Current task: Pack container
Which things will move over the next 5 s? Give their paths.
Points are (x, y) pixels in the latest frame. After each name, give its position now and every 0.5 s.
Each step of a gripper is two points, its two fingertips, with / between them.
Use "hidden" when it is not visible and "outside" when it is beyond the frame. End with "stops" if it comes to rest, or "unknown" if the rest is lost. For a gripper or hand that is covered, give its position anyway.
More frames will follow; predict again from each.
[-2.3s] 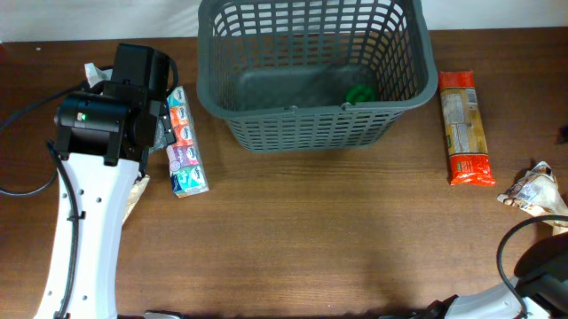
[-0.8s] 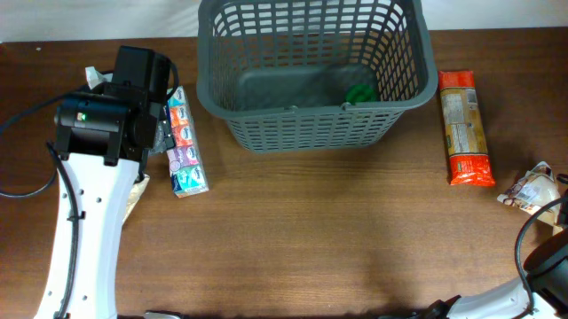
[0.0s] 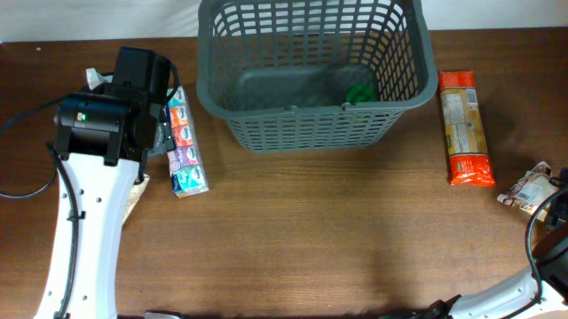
crumpled tan snack bag: (540, 196) (537, 194) (534, 193) (533, 191) (535, 186) stops
robot's right gripper: (562, 194)/(552, 231) (554, 199)/(546, 234) (551, 201)/(544, 237) (547, 217)/(546, 224) (542, 228)/(542, 228) outside outside outside (521, 147)/(565, 167) (535, 164)/outside (524, 165)/(563, 189)

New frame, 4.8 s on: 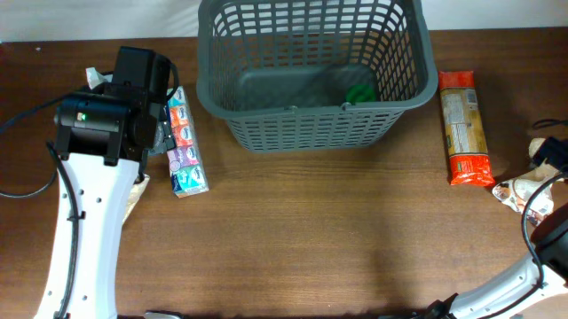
crumpled tan snack bag: (538, 183) (538, 183) (536, 182) (535, 182) (538, 181) (553, 160) (558, 74) (449, 14) (353, 24) (345, 53) (337, 72)
robot's right gripper: (531, 167)/outside (522, 165)/(561, 188) (511, 176)/(549, 198) (507, 180)/(543, 202) (522, 190)/(527, 193) (529, 183)/(530, 184) outside outside (343, 7)/(343, 7) (339, 57)/(341, 57) (325, 69)/(358, 61)

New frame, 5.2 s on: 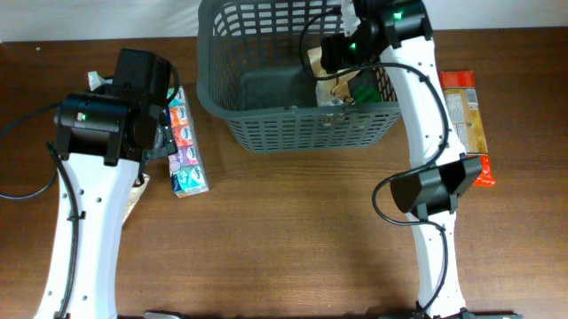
orange spaghetti packet: (465, 128) hidden (465, 128) (465, 128) (465, 128) (465, 128) (465, 128) (465, 128) (466, 125) (474, 101) (497, 39)
robot's right gripper: (325, 64)/(358, 57) outside (537, 56)/outside (506, 89)/(550, 95) (459, 108)/(502, 106) (452, 123)/(492, 123) (445, 132)/(483, 132) (443, 135)/(480, 135) (450, 138)/(475, 139) (459, 134)/(461, 134) (508, 32)/(511, 32)

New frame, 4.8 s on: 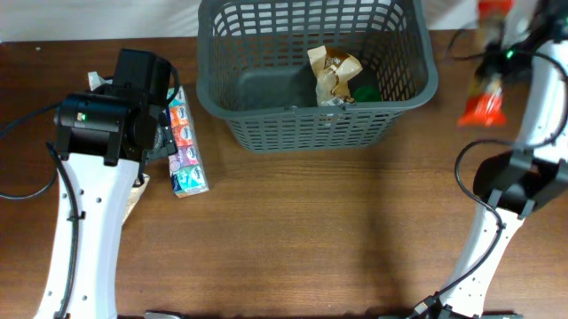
orange spaghetti packet: (489, 58) (512, 0) (398, 7) (341, 27) (334, 57) (313, 86) (287, 107) stops
robot's left gripper: (90, 158)/(150, 143) (90, 158)/(150, 143) (90, 158)/(150, 143) (90, 158)/(150, 143) (90, 158)/(150, 143) (91, 157)/(150, 143) (90, 158)/(150, 144) (91, 158)/(150, 144) (97, 154)/(155, 139) (94, 138)/(148, 115) (131, 123)/(177, 114)
robot's right gripper: (482, 74)/(485, 75) outside outside (331, 31)/(333, 30) (340, 74)/(342, 73) (328, 88)/(355, 65) (353, 20)/outside (536, 22)/outside outside (538, 115)/outside (536, 117)/outside

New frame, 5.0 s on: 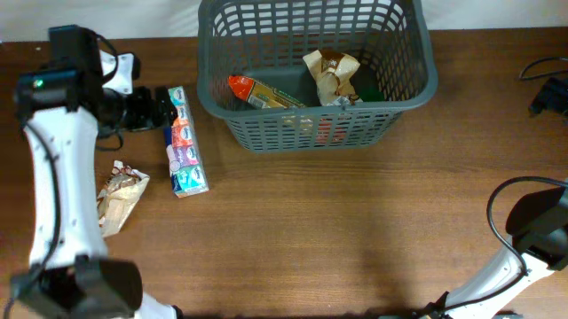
colourful tissue multipack: (182, 142) (182, 142) (182, 142) (182, 142) (182, 142) (183, 140) (146, 113) (94, 55) (191, 31) (247, 43) (265, 37)
robot's left gripper: (131, 123)/(177, 114) (142, 144)/(183, 132) (160, 134)/(201, 122) (163, 141)/(203, 131) (173, 148)/(210, 140) (188, 149)/(199, 146) (172, 135)/(177, 133) (81, 39)/(88, 35) (192, 3)/(201, 6) (252, 24)/(259, 30) (274, 21)/(280, 26)

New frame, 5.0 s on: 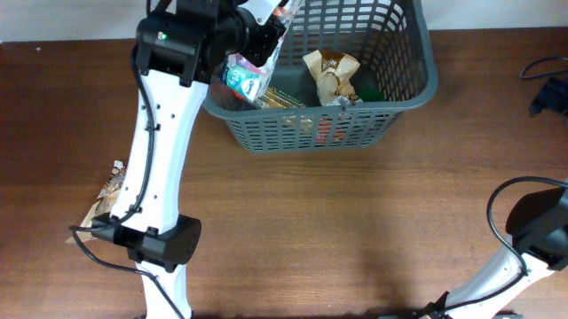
colourful tissue multipack: (265, 37) (275, 45) (280, 54) (283, 75) (282, 87) stops
robot's left gripper: (274, 21)/(280, 26) (281, 34)/(287, 38) (282, 58)/(288, 62) (269, 57)/(298, 74) (204, 39)/(249, 46) (122, 50)/(173, 39) (86, 98)/(123, 56) (80, 132)/(120, 97) (46, 182)/(98, 150) (61, 234)/(106, 202) (64, 174)/(115, 170)

